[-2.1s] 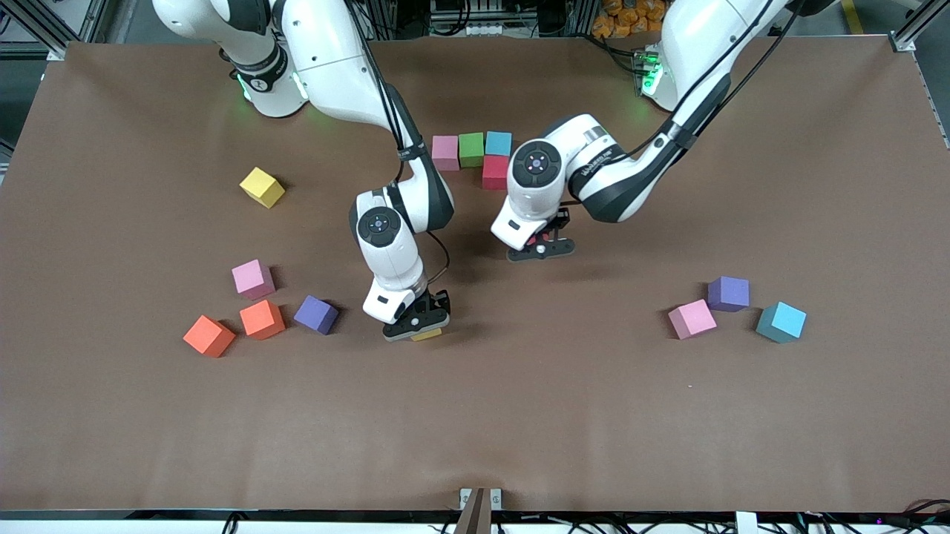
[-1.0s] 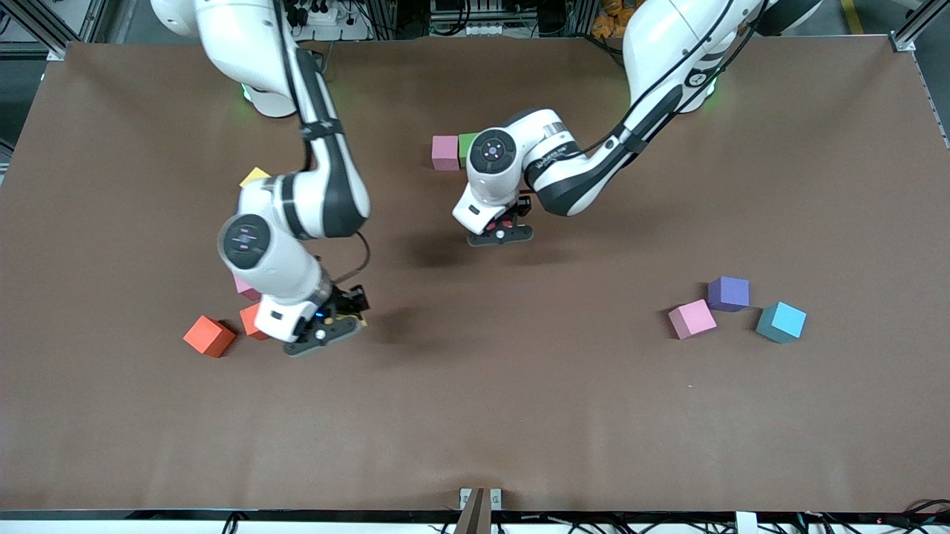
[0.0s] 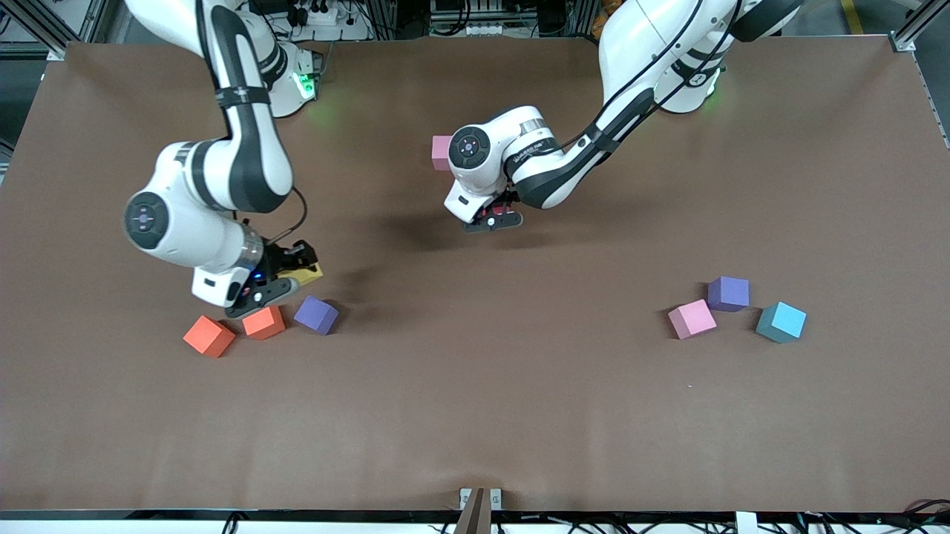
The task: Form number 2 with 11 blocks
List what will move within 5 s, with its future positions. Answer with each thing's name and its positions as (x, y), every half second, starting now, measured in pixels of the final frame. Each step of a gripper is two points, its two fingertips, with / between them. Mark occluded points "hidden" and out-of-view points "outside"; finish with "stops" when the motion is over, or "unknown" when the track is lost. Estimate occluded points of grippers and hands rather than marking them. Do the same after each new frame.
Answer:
yellow block: (303, 270) hidden hidden (349, 255) (365, 244) (378, 237) (384, 234) (396, 229) (409, 225) (426, 217) (443, 211)
robot's left gripper: (483, 207)/(506, 203) (485, 205)/(508, 201) (485, 204)/(507, 200) (484, 203)/(506, 199) (482, 199)/(504, 195) (481, 197)/(504, 193) (480, 196)/(506, 192) (474, 195)/(510, 190) (477, 200)/(514, 192) (516, 239)/(554, 223) (577, 269)/(617, 254)
robot's right gripper: (289, 280)/(313, 269) (329, 260)/(351, 245) (345, 265)/(355, 240) (350, 267)/(355, 243) (367, 255)/(372, 232) (379, 250)/(383, 227) (385, 248)/(389, 225) (395, 244)/(399, 221) (409, 237)/(413, 215) (427, 226)/(430, 205) (446, 223)/(448, 202)

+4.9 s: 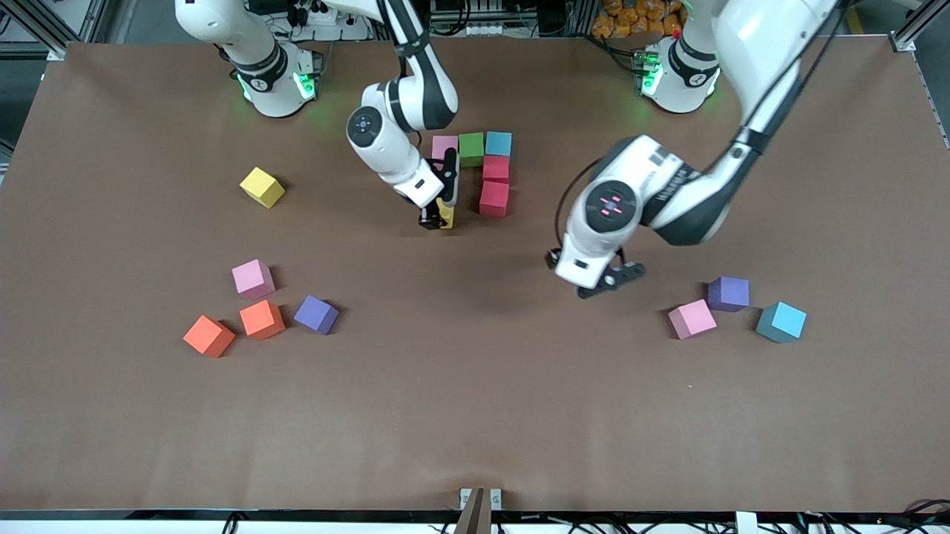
yellow block: (441, 212) (450, 208) (458, 203) (462, 200) stops
pink block: (692, 319) (692, 319) (692, 319) (692, 319) (691, 319) (690, 320) (690, 320) (689, 320) (675, 320) (645, 315) (615, 299)
robot's left gripper: (562, 262)/(601, 247) (627, 287)/(670, 276) (669, 303)/(710, 291) (666, 314)/(705, 302) (672, 317)/(711, 307) (676, 319)/(714, 311) (672, 321)/(709, 313) (676, 320)/(700, 315) (672, 321)/(694, 316) (636, 318)/(657, 309) (608, 297)/(628, 285)
robot's right gripper: (444, 223)/(446, 202) (453, 220)/(454, 199) (461, 215)/(463, 194) (467, 210)/(469, 190) (469, 209)/(472, 189) (473, 206)/(477, 187) (473, 207)/(477, 185) stops

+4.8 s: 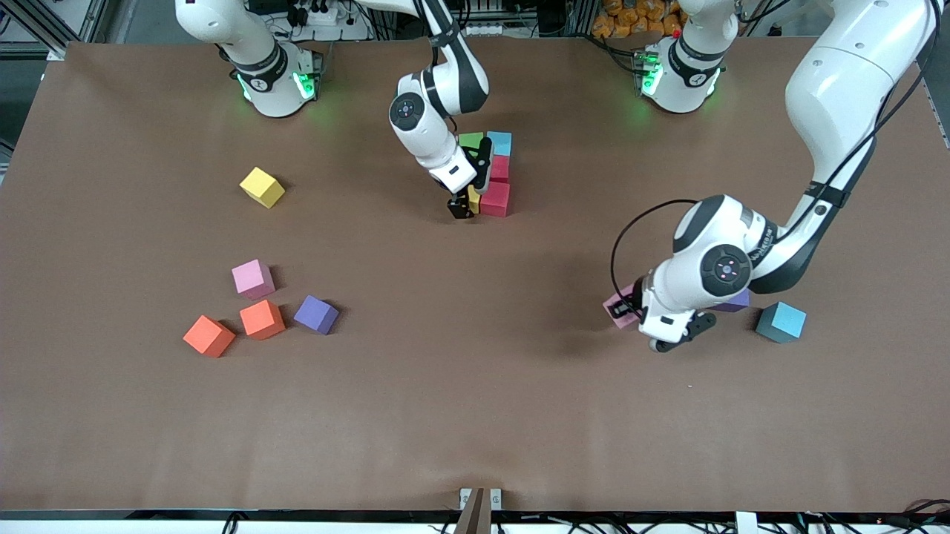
pink block: (625, 307) (602, 287) (579, 267) (557, 249) (539, 239) (517, 225) (475, 208) (452, 200) (431, 192) (435, 191) (439, 192)
robot's left gripper: (616, 309)/(636, 298) (603, 288)/(622, 273) (578, 276)/(592, 256) (546, 256)/(555, 233) (537, 250)/(544, 226) (514, 236)/(518, 212) (466, 215)/(469, 191) (431, 210)/(433, 187) (424, 199)/(427, 178) (431, 196)/(434, 176) (435, 196)/(438, 176)
robot's right gripper: (471, 214)/(476, 182) (470, 214)/(476, 182) (467, 218)/(473, 184) (470, 213)/(476, 179) (466, 212)/(471, 176) (396, 259)/(405, 219) (308, 302)/(338, 270) (265, 328)/(301, 300) (278, 334)/(311, 305) (306, 343)/(329, 308) (302, 340)/(323, 305)

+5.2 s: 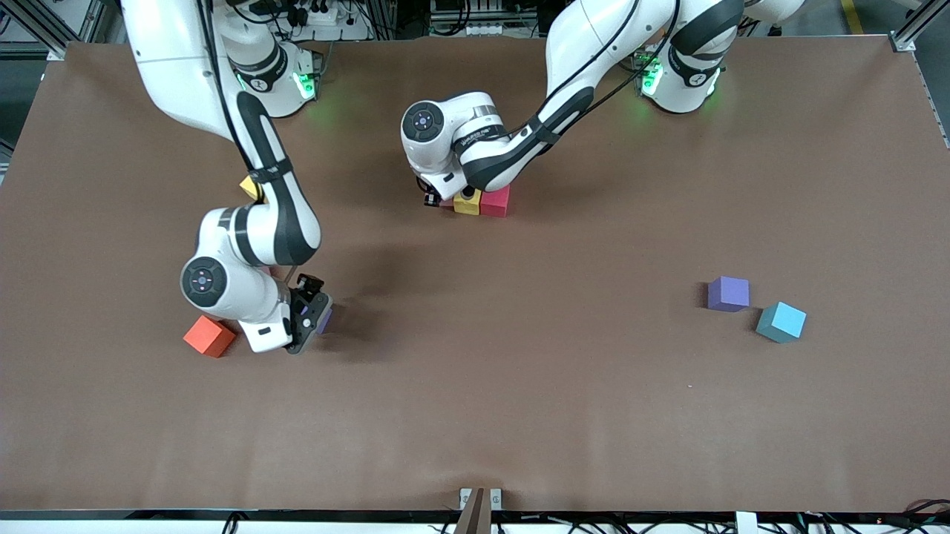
purple block: (315, 314) (313, 316) (313, 318) (313, 319) (318, 317) (329, 308) (339, 301) (382, 280) (413, 260) (426, 239) (431, 231)
robot's left gripper: (436, 199)/(438, 178) (435, 203)/(437, 183) (435, 204)/(438, 184) (438, 213)/(443, 179) (435, 216)/(439, 182) (429, 215)/(434, 180) (436, 231)/(444, 196) (479, 269)/(493, 232) (553, 303)/(576, 266) (633, 307)/(663, 277) (697, 303)/(734, 282)
robot's right gripper: (299, 334)/(320, 299) (290, 333)/(310, 297) (293, 334)/(312, 298) (297, 334)/(315, 301) (307, 327)/(320, 306) (317, 313)/(334, 297) (323, 304)/(345, 295) (365, 283)/(388, 280) (399, 258)/(422, 258) (413, 237)/(435, 238) (420, 230)/(441, 231)

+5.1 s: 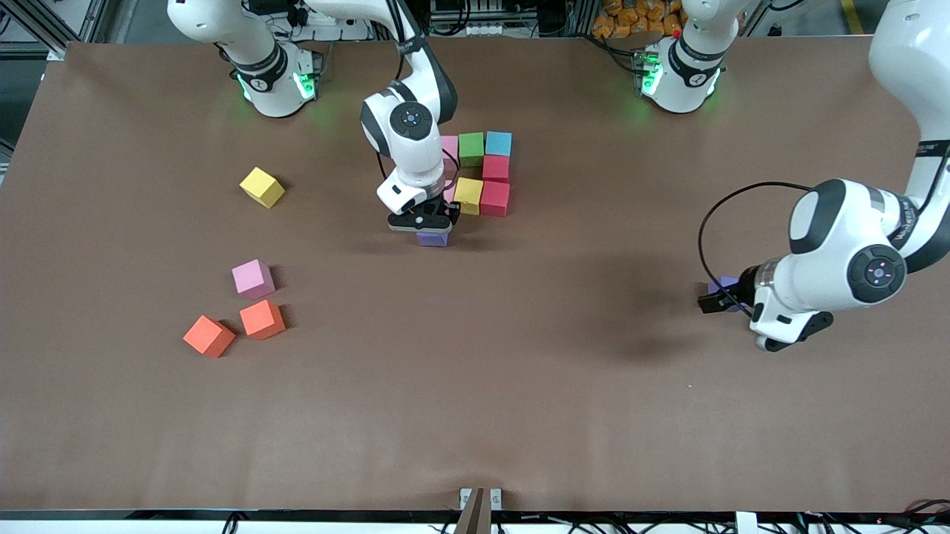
purple block: (727, 294) (727, 294) (727, 294) (727, 294) (713, 294) (691, 295) (668, 296) (607, 288) (548, 277) hidden hidden
robot's left gripper: (703, 302)/(740, 283) (731, 297)/(771, 285) (719, 302)/(758, 292) (717, 298)/(755, 291) (719, 298)/(751, 293) (721, 298)/(744, 296) (680, 301)/(702, 296) (599, 295)/(622, 289) (520, 280)/(544, 275) (477, 272)/(501, 270) (462, 270)/(484, 268)
robot's right gripper: (421, 229)/(442, 230) (419, 226)/(441, 227) (422, 222)/(443, 224) (425, 219)/(446, 221) (425, 219)/(446, 221) (416, 219)/(450, 224) (397, 236)/(435, 241) (318, 284)/(360, 278) (256, 308)/(298, 295) (237, 325)/(275, 306) (244, 331)/(280, 313)

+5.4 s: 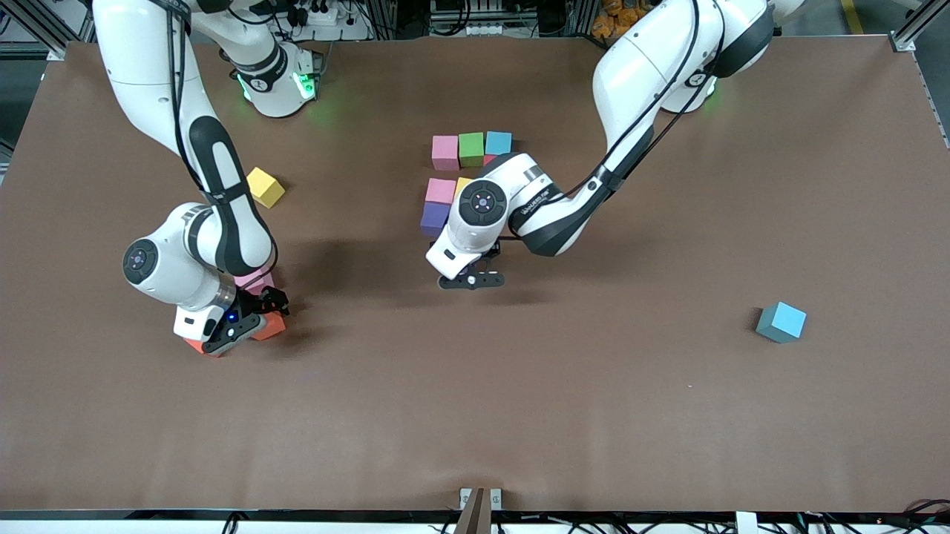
orange block: (263, 319) (267, 319) (273, 320) (286, 317) (301, 310) (309, 306) (309, 306) (309, 306) (309, 306) (310, 305) (316, 301)
robot's left gripper: (449, 260)/(472, 259) (442, 257)/(464, 255) (434, 253)/(457, 252) (430, 252)/(452, 251) (426, 247)/(449, 247) (426, 244)/(447, 244) (426, 243)/(447, 243) (426, 243)/(448, 243) (424, 243)/(455, 243) (419, 242)/(457, 241) (445, 253)/(487, 248)
robot's right gripper: (251, 332)/(285, 312) (258, 332)/(281, 318) (265, 332)/(287, 319) (276, 328)/(297, 316) (298, 318)/(319, 308) (301, 315)/(323, 305) (301, 315)/(323, 305) (301, 315)/(323, 305) (301, 315)/(322, 306) (301, 315)/(322, 305) (318, 308)/(339, 297)

